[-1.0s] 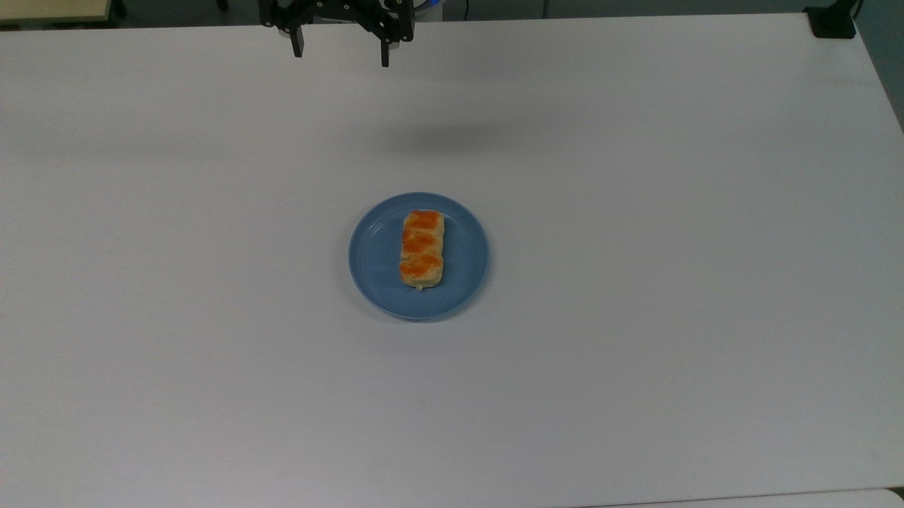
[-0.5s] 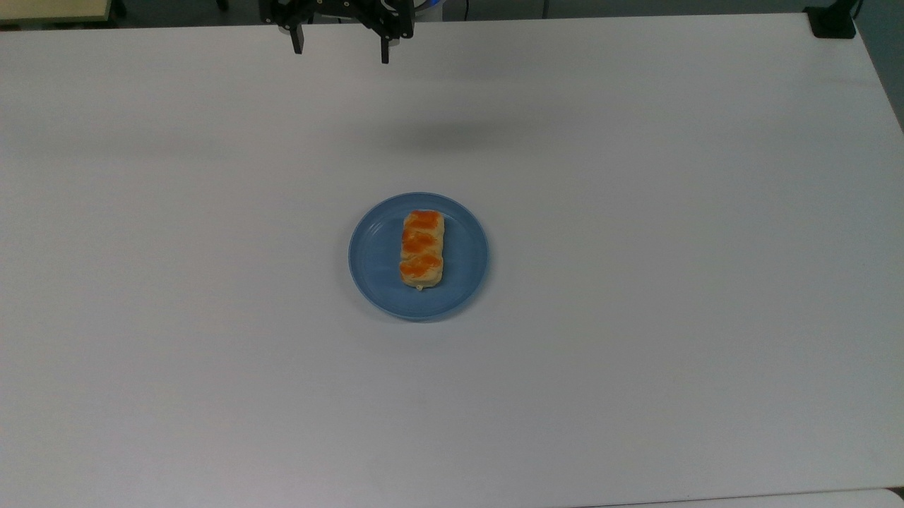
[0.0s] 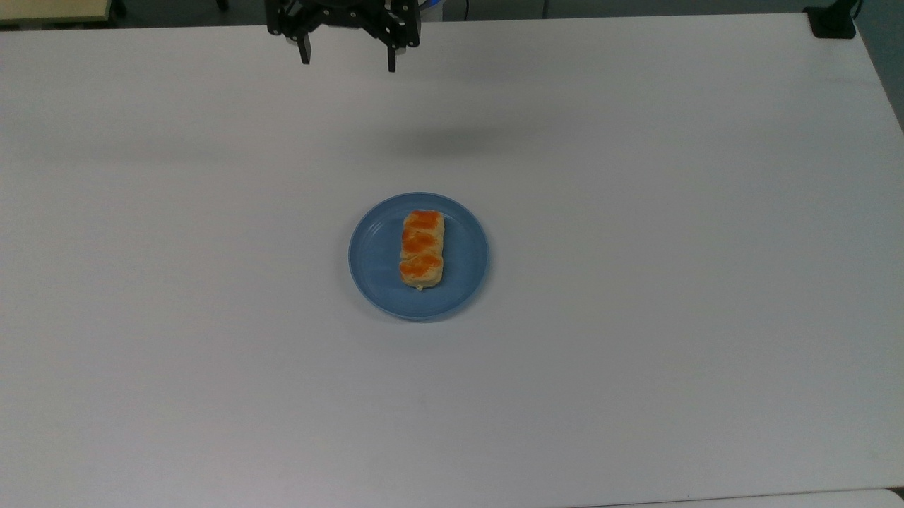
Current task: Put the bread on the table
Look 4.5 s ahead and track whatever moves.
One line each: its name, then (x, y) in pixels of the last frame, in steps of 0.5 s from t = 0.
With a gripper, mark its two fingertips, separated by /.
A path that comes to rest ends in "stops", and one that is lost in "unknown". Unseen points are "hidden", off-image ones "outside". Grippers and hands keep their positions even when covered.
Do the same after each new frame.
toasted bread: (422, 250) (422, 250) (422, 250) (422, 250) (429, 249) (450, 232) (550, 209) (558, 226) stops
gripper: (311, 57)/(388, 64) (357, 132)/(430, 135) (385, 218)/(450, 224) (390, 248)/(448, 254) (417, 256)/(441, 258) (435, 236)/(460, 237) (539, 212)/(562, 212) (544, 232)/(577, 231) (510, 188)/(575, 189) (329, 59)/(407, 65)

